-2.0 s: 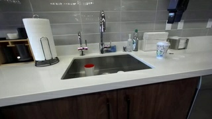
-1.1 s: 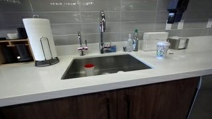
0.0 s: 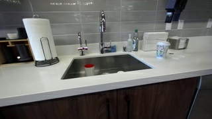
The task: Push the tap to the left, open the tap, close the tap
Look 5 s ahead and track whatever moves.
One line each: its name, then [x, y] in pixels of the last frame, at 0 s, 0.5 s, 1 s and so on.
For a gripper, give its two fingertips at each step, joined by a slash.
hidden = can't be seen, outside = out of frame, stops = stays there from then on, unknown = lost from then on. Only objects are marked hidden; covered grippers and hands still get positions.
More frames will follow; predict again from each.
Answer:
chrome gooseneck tap: [102, 30] [102, 30] [102, 30] [102, 30] [102, 30] [102, 30] [102, 30] [101, 30] [99, 30] stops
gripper: [174, 22]/[168, 23] [149, 20]/[141, 20] [126, 20]/[122, 20] [113, 20]/[113, 20] [108, 21]/[107, 21] [108, 22]/[107, 21] [107, 21]/[106, 21] [104, 22]/[104, 22] [97, 21]/[96, 21] [94, 22]/[93, 22] [98, 26]/[97, 26]

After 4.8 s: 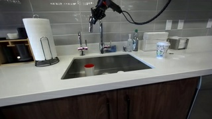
gripper: [94, 24]/[93, 24] [106, 31]/[105, 31] [111, 37]/[111, 37] [111, 41]/[111, 41] [110, 41]/[109, 41] [109, 42]/[109, 42] [110, 43]/[110, 43] [110, 43]/[110, 43] [109, 41]/[109, 41] [111, 38]/[110, 38] [115, 39]/[114, 39]

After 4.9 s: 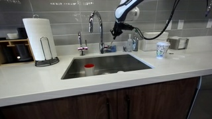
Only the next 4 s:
gripper: [114, 39]/[114, 39] [116, 41]/[115, 41] [116, 41]/[116, 41] [115, 43]/[115, 43] [113, 42]/[113, 42] [112, 41]/[112, 41] [113, 40]/[112, 40] [122, 32]/[121, 32] [136, 20]/[130, 20]

